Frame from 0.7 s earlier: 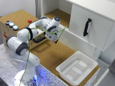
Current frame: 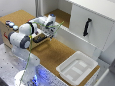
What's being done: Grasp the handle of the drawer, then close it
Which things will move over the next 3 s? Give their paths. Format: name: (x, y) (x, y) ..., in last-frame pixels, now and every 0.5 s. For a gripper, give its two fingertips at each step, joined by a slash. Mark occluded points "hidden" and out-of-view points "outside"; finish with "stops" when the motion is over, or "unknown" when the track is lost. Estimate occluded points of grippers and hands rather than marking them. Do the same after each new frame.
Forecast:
wooden drawer with black handle: (35, 38) (35, 38) (35, 38) (35, 37) (35, 37) (32, 35) (28, 33)
gripper: (51, 38)/(47, 35) (53, 39)/(48, 35) (51, 39)/(50, 37) (48, 38)/(48, 38) (46, 37)/(46, 37) (43, 36)/(43, 36) (39, 33)/(39, 33)

